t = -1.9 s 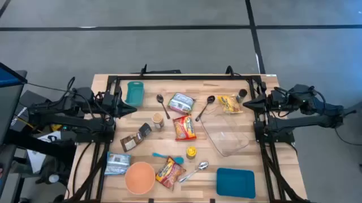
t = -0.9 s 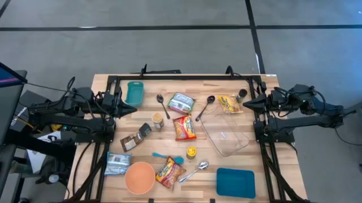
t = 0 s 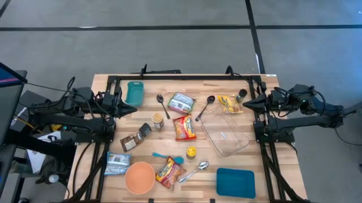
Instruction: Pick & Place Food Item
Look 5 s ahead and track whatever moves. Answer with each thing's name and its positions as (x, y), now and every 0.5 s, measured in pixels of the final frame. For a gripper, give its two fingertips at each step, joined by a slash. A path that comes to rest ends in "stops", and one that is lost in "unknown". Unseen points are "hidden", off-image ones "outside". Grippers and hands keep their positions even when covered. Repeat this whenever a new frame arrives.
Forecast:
robot's left gripper: (138, 110)/(138, 110) (138, 110)/(138, 110) (131, 99)/(131, 99) (144, 111)/(144, 111) (156, 115)/(156, 115) (156, 111)/(156, 111) (162, 112)/(162, 112) (165, 112)/(165, 112) (165, 108)/(165, 108) (163, 93)/(163, 93) (164, 97)/(164, 97)
robot's right gripper: (242, 105)/(242, 105) (242, 105)/(242, 105) (242, 105)/(242, 105) (244, 102)/(244, 102) (244, 95)/(244, 95) (244, 87)/(244, 87) (242, 92)/(242, 92) (243, 90)/(243, 90) (241, 78)/(241, 78) (240, 74)/(240, 74) (244, 81)/(244, 81)

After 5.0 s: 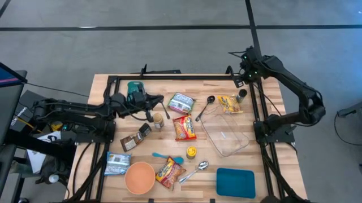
robot's right gripper: (244, 81)/(244, 81) (244, 85)/(244, 85) (244, 88)/(245, 88) (244, 93)/(245, 93) (245, 90)/(247, 89) (243, 90)/(249, 89) (240, 91)/(248, 89) (239, 94)/(247, 92) (237, 94)/(245, 92) stops

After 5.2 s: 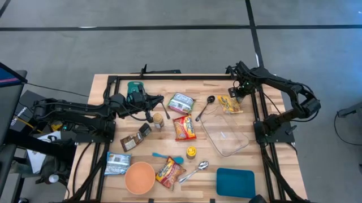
spice jar with black lid: (241, 96) (241, 96) (242, 97) (240, 93) (241, 90) (239, 97) (232, 108) (226, 124) (225, 140) (228, 152) (234, 160)
robot's right gripper: (237, 95)/(244, 94) (237, 96)/(244, 94) (238, 96)/(244, 94) (237, 92)/(243, 90) (239, 88)/(245, 86) (239, 98)/(244, 93) (234, 109)/(236, 103) (231, 126)/(231, 119) (228, 143)/(227, 134) (231, 156)/(229, 147) (236, 168)/(234, 159)

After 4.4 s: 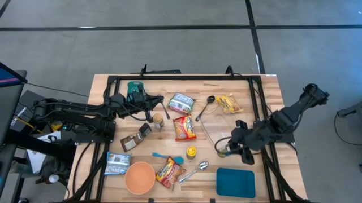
spice jar with black lid: (226, 150) (233, 158) (239, 166) (244, 173) (245, 176) stops
robot's right gripper: (230, 153)/(229, 144) (234, 166)/(232, 156) (240, 173)/(239, 164) (248, 178)/(246, 169) (250, 181)/(247, 171) (249, 182)/(246, 173) (249, 182)/(247, 173) (249, 184)/(246, 174) stops

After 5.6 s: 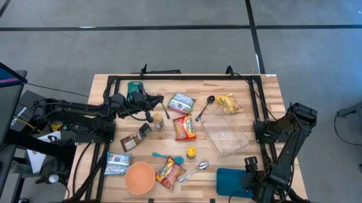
robot's right gripper: (250, 184)/(247, 173) (250, 183)/(247, 172) (249, 183)/(246, 172) (250, 185)/(245, 169) (248, 185)/(243, 169) (241, 182)/(237, 165) (225, 170)/(225, 153) (213, 156)/(218, 140) (207, 155)/(212, 139) (201, 153)/(205, 138) (197, 151)/(199, 137)

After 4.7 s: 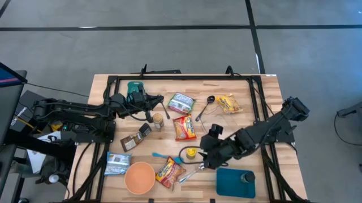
robot's right gripper: (199, 152)/(202, 138) (196, 149)/(199, 136) (194, 153)/(196, 139) (193, 154)/(195, 140) (194, 155)/(195, 142) (193, 154)/(192, 141) (193, 154)/(191, 141) (192, 155)/(190, 142) stops

